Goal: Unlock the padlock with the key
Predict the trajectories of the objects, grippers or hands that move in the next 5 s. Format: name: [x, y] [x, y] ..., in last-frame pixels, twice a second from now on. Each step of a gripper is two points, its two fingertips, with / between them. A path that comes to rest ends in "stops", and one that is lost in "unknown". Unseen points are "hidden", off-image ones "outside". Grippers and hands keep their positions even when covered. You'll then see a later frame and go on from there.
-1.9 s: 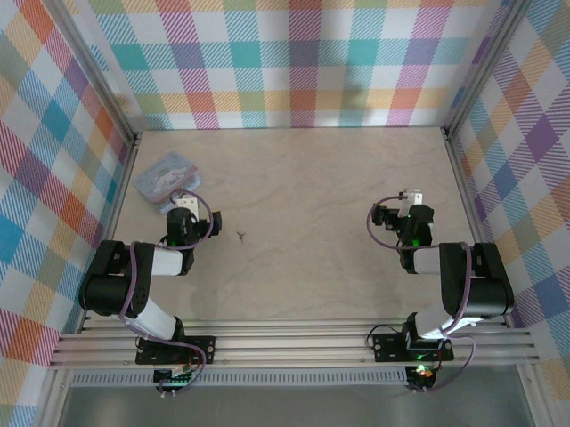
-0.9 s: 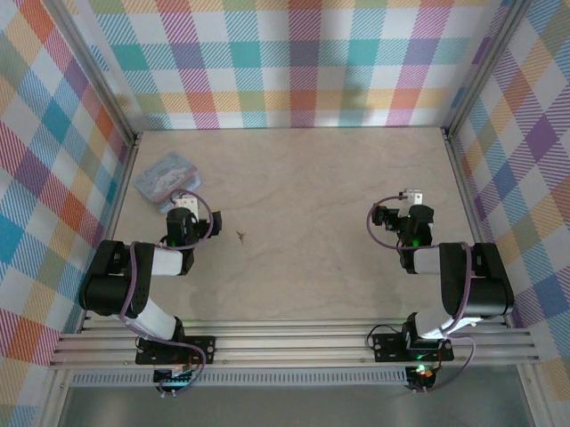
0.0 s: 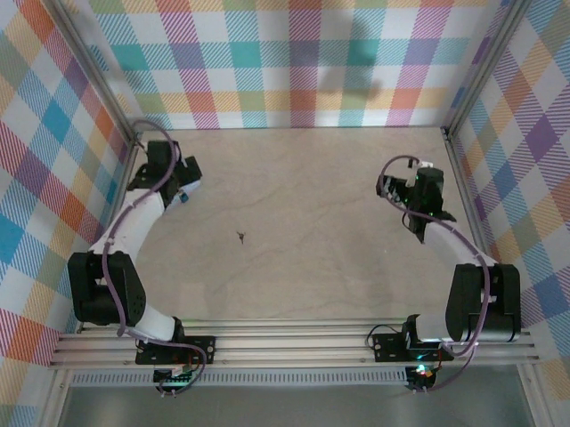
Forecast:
light blue tin box: [167, 181] [167, 181] [171, 180] [197, 177] [230, 176] [249, 178] [253, 179] [265, 175] [305, 177] [324, 179] [323, 179]
small teal padlock: [183, 197] [183, 197] [186, 193] [211, 191] [241, 192] [259, 194] [263, 195] [271, 193] [307, 197] hidden hidden
robot's left gripper: [157, 180]/[188, 168] [140, 215]/[153, 195] [150, 199]/[156, 188] [168, 193]/[173, 187] [216, 191]/[222, 188] [225, 182]/[236, 175] [216, 183]/[226, 174] [234, 177]/[242, 169] [283, 168]/[292, 162] [290, 173]/[303, 167] [234, 184]/[249, 178]
robot's right gripper: [384, 179]/[414, 184] [350, 178]/[378, 185] [321, 175]/[348, 180] [318, 173]/[344, 178] [319, 177]/[346, 181] [298, 158]/[320, 163] [272, 163]/[289, 166] [275, 167]/[288, 170] [321, 175]/[335, 180] [333, 176]/[351, 183] [334, 189]/[354, 198]

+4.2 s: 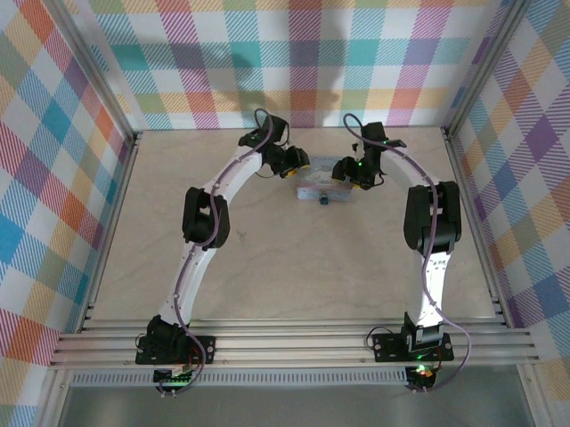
small metal keys on ring: [240, 237] [240, 237] [240, 237] [240, 237] [240, 237] hidden hidden [255, 222] stops
robot's left gripper: [297, 171]/[307, 166] [272, 170]/[288, 163] [227, 217]/[238, 211] [236, 233]/[245, 228] [239, 237]/[246, 233] [245, 235]/[245, 235] [249, 226]/[249, 225] [263, 216]/[263, 216] [253, 221]/[261, 220] [249, 224]/[257, 222] [254, 221]/[255, 221]
robot's right gripper: [334, 179]/[350, 184] [334, 177]/[353, 184] [329, 197]/[349, 205] [309, 209]/[329, 216] [309, 210]/[330, 216] [309, 210]/[330, 216] [309, 206]/[328, 213] [308, 208]/[326, 215] stops

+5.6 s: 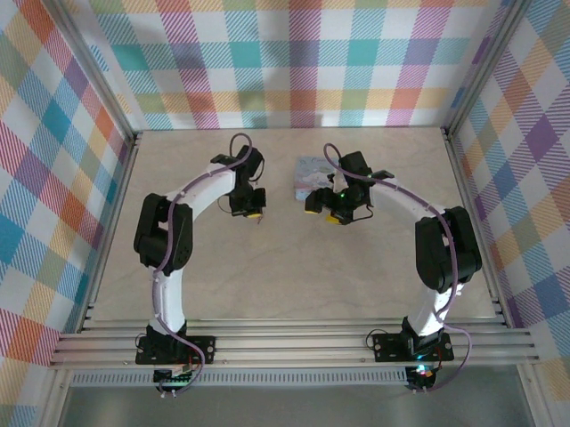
small metal keys on ring: [260, 218] [260, 218] [259, 219] [259, 223] [266, 221] [284, 207] [303, 189] [311, 183] [312, 183] [314, 179] [317, 173]
robot's left gripper: [256, 215]/[256, 215] [259, 206]/[267, 205] [256, 217]/[264, 217] [258, 219]/[259, 219] [261, 225]/[262, 225] [284, 198]/[284, 198] [307, 171]/[307, 171] [311, 179]/[311, 179] [312, 180]/[312, 180] [312, 180]/[312, 180] [301, 174]/[308, 174]
robot's right gripper: [307, 211]/[325, 219] [307, 211]/[325, 219] [309, 211]/[328, 218] [325, 197]/[344, 205] [330, 197]/[346, 207] [321, 181]/[329, 189] [316, 166]/[321, 173] [316, 168]/[319, 174] [315, 170]/[316, 172] [314, 172]/[314, 173] [319, 166]/[320, 166]

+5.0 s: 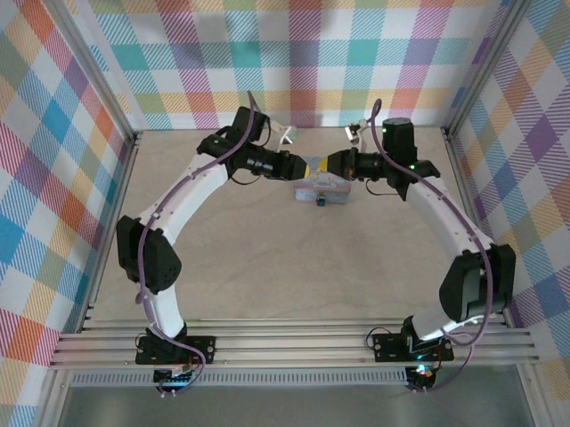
small metal keys on ring: [317, 173] [318, 161] [316, 152] [314, 150] [314, 151] [313, 152] [313, 154] [313, 154] [311, 158] [301, 177] [281, 215]
robot's left gripper: [301, 173]/[308, 174] [289, 159]/[299, 158] [300, 144]/[304, 142] [310, 149]/[311, 147] [312, 150]/[313, 148] [314, 149]/[315, 147] [315, 152]/[316, 150] [313, 152]/[315, 151] [312, 154]/[312, 154] [294, 174]/[294, 174] [277, 214]/[278, 214]
robot's right gripper: [320, 166]/[320, 166] [327, 150]/[327, 150] [320, 140]/[320, 140] [318, 140]/[318, 140] [317, 140]/[317, 141] [316, 143]/[316, 143] [316, 143]/[316, 143] [316, 144]/[316, 144] [316, 146]/[316, 146] [314, 156]/[323, 161] [311, 201]/[327, 205]

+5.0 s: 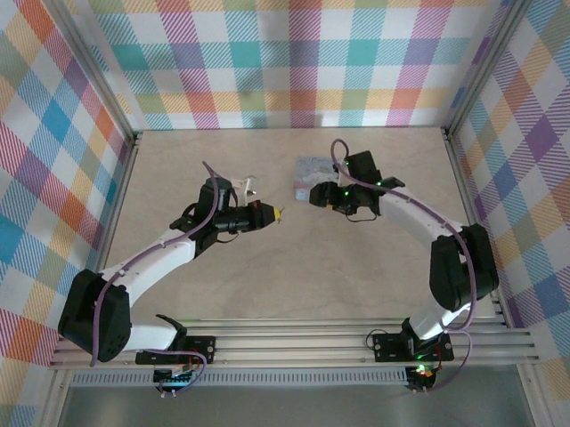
light blue tin box: [322, 180] [322, 180] [322, 180] [322, 180] [322, 178] [322, 176] [322, 181] [324, 190] stops
small metal keys on ring: [281, 215] [277, 223] [275, 225] [279, 230] [278, 231] [278, 230] [281, 228] [292, 220] [301, 214] [306, 211] [311, 209]
robot's left gripper: [278, 214]/[278, 214] [274, 221]/[274, 221] [273, 224]/[273, 224] [276, 229]/[276, 229] [275, 230]/[275, 230] [275, 232]/[275, 232] [279, 227]/[279, 227] [290, 220]/[290, 220] [301, 214]/[301, 214] [304, 214]/[304, 214] [308, 208]/[308, 208]
robot's right gripper: [311, 200]/[327, 205] [313, 215]/[331, 218] [310, 205]/[328, 208] [315, 204]/[330, 206] [312, 198]/[327, 200] [317, 198]/[326, 199] [320, 200]/[326, 200] [323, 210]/[329, 210] [319, 204]/[324, 207] [317, 196]/[322, 200] [317, 197]/[321, 201]

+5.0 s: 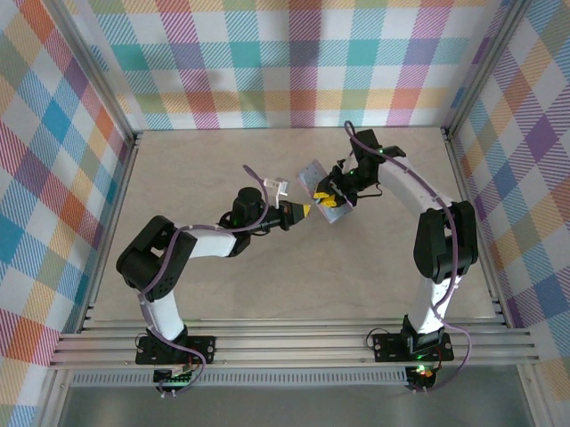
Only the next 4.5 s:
light blue tin box: [326, 191] [327, 190] [327, 190] [326, 188] [328, 192] [327, 191] [327, 197] [326, 199] [314, 202] [306, 201]
small teal padlock: [320, 200] [321, 199] [321, 199] [321, 198] [324, 202] [323, 202] [323, 208] [321, 211] hidden [304, 222]
small metal keys on ring: [311, 209] [313, 208] [313, 208] [315, 208] [319, 213] [317, 211] [315, 207] [308, 214] [279, 221] [267, 211]
robot's left gripper: [308, 208]/[308, 208] [311, 207]/[311, 207] [311, 207]/[311, 207] [312, 206]/[312, 206] [317, 211]/[317, 211] [315, 209]/[315, 209] [311, 202]/[312, 202] [306, 209]/[306, 209] [268, 218]/[268, 218] [263, 211]/[263, 211]
robot's right gripper: [317, 197]/[321, 201] [317, 196]/[321, 200] [317, 196]/[320, 200] [317, 195]/[321, 199] [320, 199]/[324, 203] [319, 199]/[323, 203] [321, 207]/[325, 211] [319, 207]/[324, 211] [307, 231]/[313, 233] [296, 227]/[308, 231]

